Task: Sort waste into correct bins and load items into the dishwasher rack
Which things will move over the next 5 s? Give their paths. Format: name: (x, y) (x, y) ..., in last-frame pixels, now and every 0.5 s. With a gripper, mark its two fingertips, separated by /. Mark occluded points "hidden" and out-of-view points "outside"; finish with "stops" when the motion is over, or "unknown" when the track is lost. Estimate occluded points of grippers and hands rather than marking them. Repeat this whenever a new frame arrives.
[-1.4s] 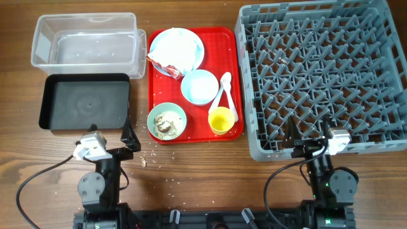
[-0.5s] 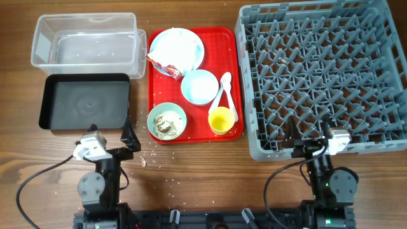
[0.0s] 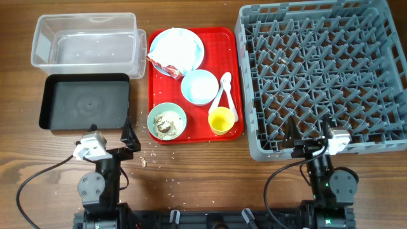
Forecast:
robot's left gripper: (95, 125)/(127, 119) (95, 125)/(127, 119) (95, 125)/(127, 119) (95, 125)/(127, 119) (95, 125)/(127, 119) (95, 125)/(127, 119) (96, 125)/(127, 119) (105, 114)/(139, 118) (126, 37)/(158, 39) (173, 23)/(197, 37) (166, 44)/(188, 54)
robot's right gripper: (291, 117)/(324, 115) (291, 117)/(324, 115) (291, 117)/(324, 115) (291, 117)/(324, 115) (291, 117)/(324, 115) (291, 117)/(324, 115) (291, 117)/(324, 115) (294, 114)/(327, 109) (294, 65)/(330, 60) (275, 67)/(303, 67) (274, 68)/(302, 67)

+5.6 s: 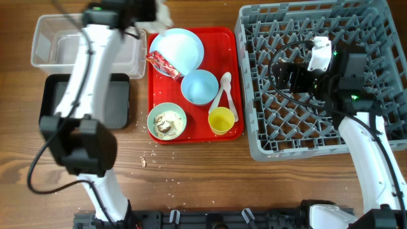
white crumpled napkin: (158, 18) (102, 52) stops
red wrapper: (163, 65) (163, 65) (163, 65) (167, 65) (169, 63) (129, 58) (97, 54) stops
green bowl: (167, 121) (167, 121) (167, 121) (167, 121) (167, 121) (167, 121) (167, 121) (167, 120) (160, 111) (112, 94) (88, 85)
rice and food scraps: (167, 125) (167, 125) (167, 125) (167, 125) (167, 125) (167, 125) (167, 125) (168, 124) (159, 116) (110, 98) (83, 98)
robot's left gripper: (152, 4)/(152, 4) (90, 35)/(116, 23) (161, 58)/(187, 44) (160, 66)/(184, 51) (174, 59)/(174, 59) (128, 23)/(128, 23) (106, 51)/(133, 37) (178, 109)/(198, 111) (188, 117)/(188, 118) (135, 84)/(135, 84) (82, 75)/(82, 75)

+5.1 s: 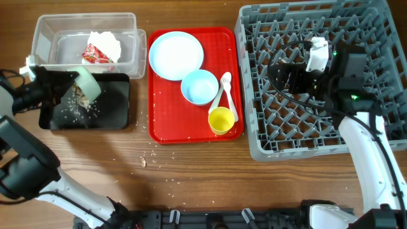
green bowl: (86, 84) (88, 74) (92, 85) (173, 101) (172, 114) stops
yellow cup: (221, 120) (221, 120) (221, 120) (221, 120) (221, 120) (220, 109) (213, 67) (228, 56) (261, 68) (268, 98) (271, 109)
robot's left gripper: (79, 74)/(79, 74) (74, 67)/(74, 67) (82, 76)/(82, 76) (190, 96)/(190, 96) (182, 106)/(198, 109) (213, 118)/(214, 119) (200, 58)/(200, 58) (203, 59)/(203, 58) (161, 55)/(171, 55) (158, 58)/(169, 58) (150, 55)/(160, 54)
robot's right gripper: (270, 69)/(297, 68) (270, 69)/(297, 68) (271, 67)/(298, 65) (271, 66)/(298, 64) (271, 68)/(298, 66) (271, 68)/(298, 66) (228, 70)/(237, 51) (218, 67)/(221, 55) (271, 73)/(289, 78) (266, 110)/(289, 113) (221, 65)/(243, 63)

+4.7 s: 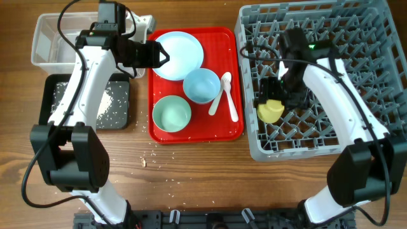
green bowl: (172, 114) (172, 114) (172, 114) (172, 114) (172, 114) (172, 114) (172, 114) (180, 109) (238, 83) (280, 67) (281, 69)
light blue bowl: (202, 86) (202, 86) (201, 84) (225, 63) (249, 42) (268, 27) (259, 42) (258, 45) hidden (258, 45) (258, 45)
robot's left gripper: (158, 58)/(169, 58) (112, 54)/(126, 49) (91, 63)/(121, 51) stops
robot's right gripper: (262, 102)/(290, 106) (212, 83)/(227, 82) (219, 83)/(219, 83) outside (284, 16)/(284, 16) (260, 23)/(271, 16) (198, 67)/(216, 55) (191, 110)/(195, 108) (293, 42)/(293, 42) (304, 55)/(304, 55) (294, 56)/(294, 56)

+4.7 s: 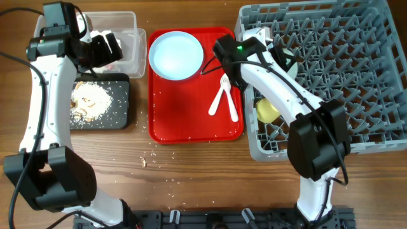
green bowl: (284, 67) (279, 71) (274, 75) (270, 78) stops
light blue plate: (176, 55) (176, 55) (176, 55) (176, 55) (178, 56) (200, 52) (248, 39) (297, 26) (296, 40) stops
robot's right gripper: (294, 59)/(295, 59) (296, 59)/(296, 59) (269, 72)/(277, 58) (230, 67)/(255, 45) (195, 61)/(207, 59) (206, 69)/(206, 69) outside (326, 5)/(327, 5) (304, 9)/outside (208, 79)/(225, 74) (224, 93)/(229, 91)

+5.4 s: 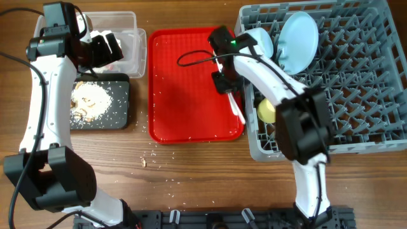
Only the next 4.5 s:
white plastic spoon: (230, 95) (285, 89) (304, 104) (300, 113) stops
white plastic fork: (235, 104) (286, 90) (303, 95) stops
robot's left gripper: (91, 63)/(120, 51) (91, 63)/(120, 51) (91, 63)/(120, 51) (91, 63)/(120, 51) (91, 63)/(120, 51) (91, 63)/(120, 51) (91, 66)/(120, 54) (102, 67)/(136, 68) (101, 118)/(135, 118) (101, 121)/(135, 122)
robot's right gripper: (228, 90)/(229, 90) (317, 53)/(318, 54) (317, 78)/(322, 83) (329, 57)/(362, 75) (304, 108)/(337, 111) (296, 116)/(329, 116) stops

